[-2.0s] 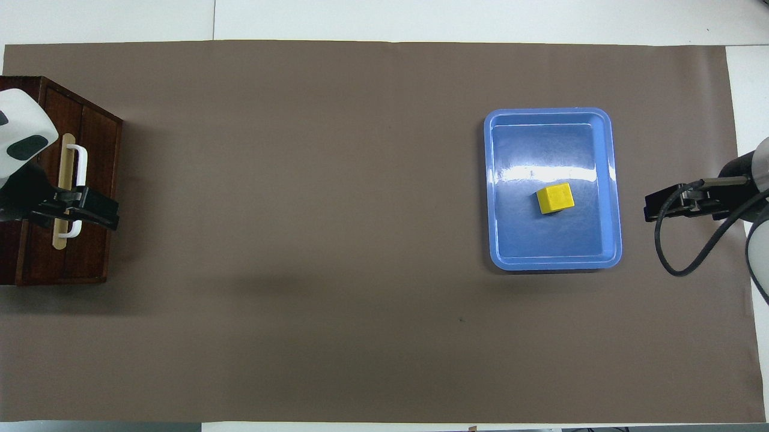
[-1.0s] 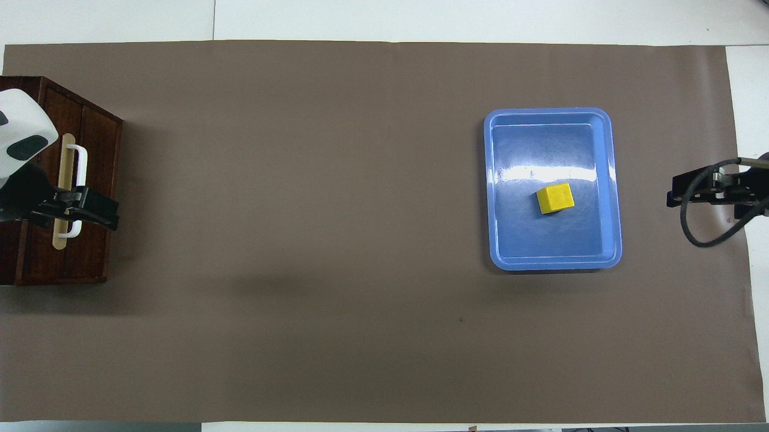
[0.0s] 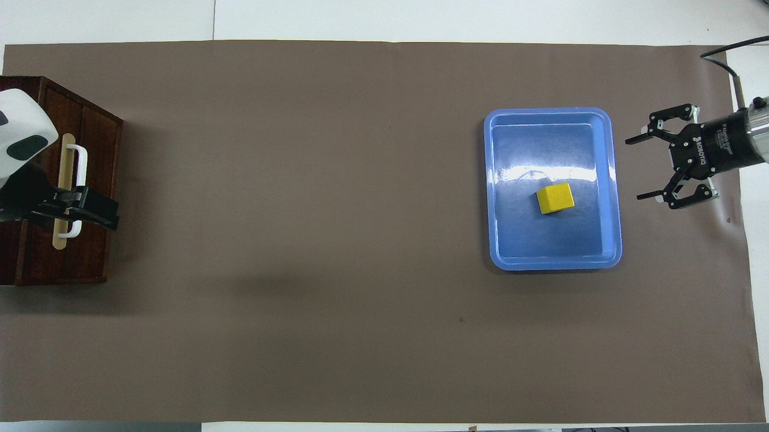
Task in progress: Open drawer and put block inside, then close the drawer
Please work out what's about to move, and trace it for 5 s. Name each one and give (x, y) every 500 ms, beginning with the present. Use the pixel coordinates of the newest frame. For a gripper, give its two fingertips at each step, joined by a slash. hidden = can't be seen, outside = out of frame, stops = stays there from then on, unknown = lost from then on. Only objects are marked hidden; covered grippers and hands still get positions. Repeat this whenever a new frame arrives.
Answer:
yellow block: (555, 198) (555, 198) (555, 198) (555, 198) (555, 198) (555, 198) (555, 199) (554, 201) (548, 194) (513, 176) (448, 175)
wooden drawer with white handle: (14, 184) (14, 184) (14, 184) (14, 184) (25, 184) (59, 184) (80, 184) (95, 183) stops
robot's left gripper: (112, 223)/(48, 220) (97, 205)/(32, 206) (103, 184)/(39, 175) (128, 191)/(72, 186) (140, 192)/(86, 187) (193, 187)/(142, 181) (209, 188)/(159, 183) (225, 190)/(175, 186) (217, 184)/(165, 181) (197, 164)/(139, 169) (213, 139)/(173, 180)
robot's right gripper: (639, 195)/(628, 145) (608, 223)/(594, 180) (594, 218)/(583, 177) (580, 213)/(571, 171) (572, 217)/(563, 177) (569, 219)/(561, 179) (563, 218)/(556, 184) (560, 214)/(555, 190) (556, 207)/(550, 183) (523, 185)/(518, 160) (456, 187)/(454, 162)

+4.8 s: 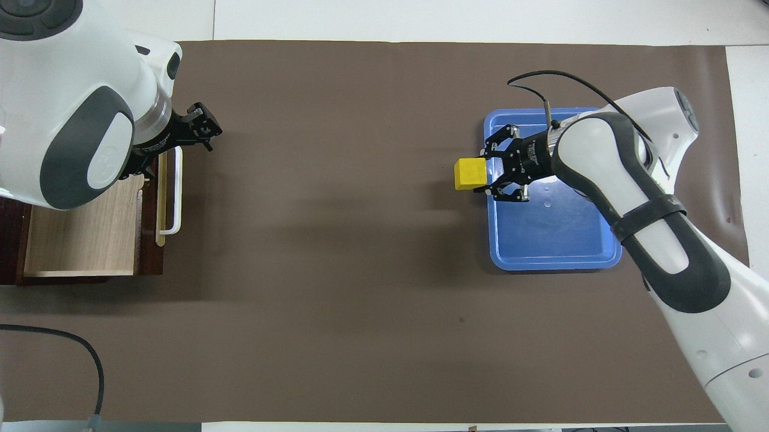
yellow block: (471, 174) (412, 177) (365, 182) (348, 186) (349, 186) (350, 186) (350, 186) (325, 182) (231, 166) (110, 154) (81, 171)
robot's left gripper: (206, 145)/(153, 172) (243, 122)/(229, 175) (322, 141)/(322, 191) (337, 157)/(339, 203) (338, 165)/(339, 202) (340, 173)/(341, 200) (340, 174)/(341, 201) (332, 172)/(333, 200) (225, 152)/(224, 181) (94, 137)/(91, 169) (71, 173)/(73, 202)
robot's right gripper: (475, 188)/(471, 163) (427, 189)/(425, 163) (365, 199)/(363, 172) (357, 201)/(355, 174) (357, 201)/(356, 174) (359, 200)/(357, 173) (359, 201)/(357, 172) (360, 205)/(358, 164) (395, 188)/(392, 141) (532, 195)/(502, 150) (691, 207)/(634, 180)

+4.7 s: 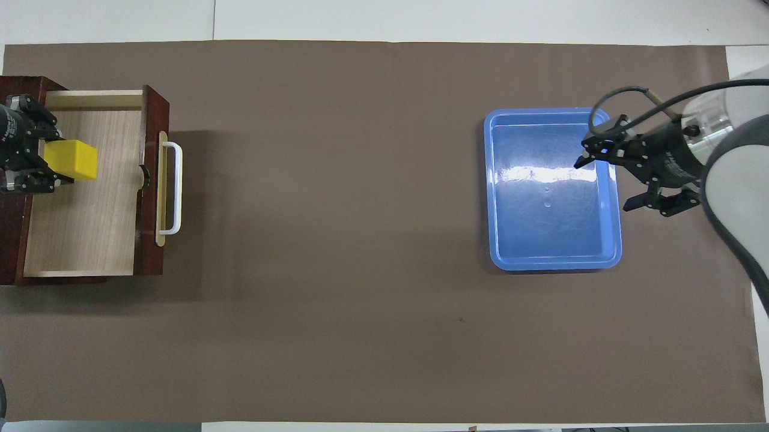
yellow block: (71, 160) (89, 180) (107, 200) (112, 205) (113, 205) (113, 205) (111, 205) (96, 205) (73, 204) hidden hidden
wooden drawer with white handle: (97, 182) (97, 182) (97, 182) (97, 182) (97, 182) (97, 182) (96, 183) (85, 184) (58, 184) (25, 184) (14, 184)
robot's left gripper: (66, 147)/(65, 178) (72, 186)/(75, 215) (102, 188)/(104, 216) (98, 182)/(99, 224) (128, 148)/(132, 202) (186, 173)/(184, 223) (162, 176)/(158, 225) (144, 175)/(140, 224) (104, 175)/(100, 225) (52, 181)/(49, 231) (49, 181)/(44, 231)
robot's right gripper: (621, 202)/(577, 163) (719, 200)/(655, 189) (713, 191)/(649, 191) (712, 189)/(649, 193) stops

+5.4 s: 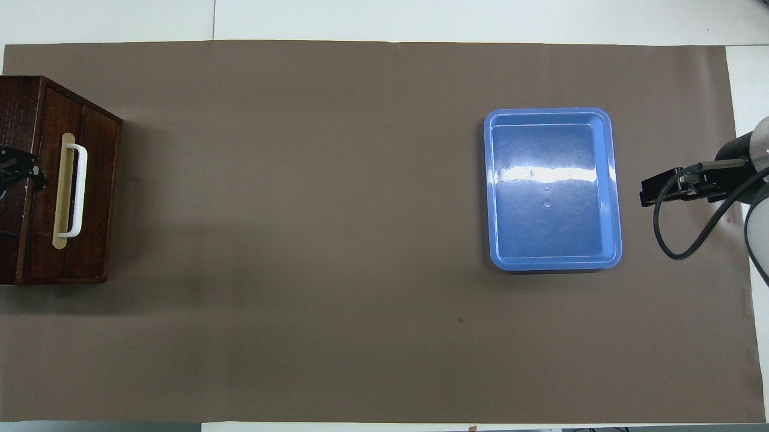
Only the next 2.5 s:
robot's left gripper: (39, 181)/(11, 233) (110, 195)/(54, 225) (101, 211)/(39, 224) (105, 217)/(42, 222) (104, 220)/(42, 220) (101, 212)/(38, 212)

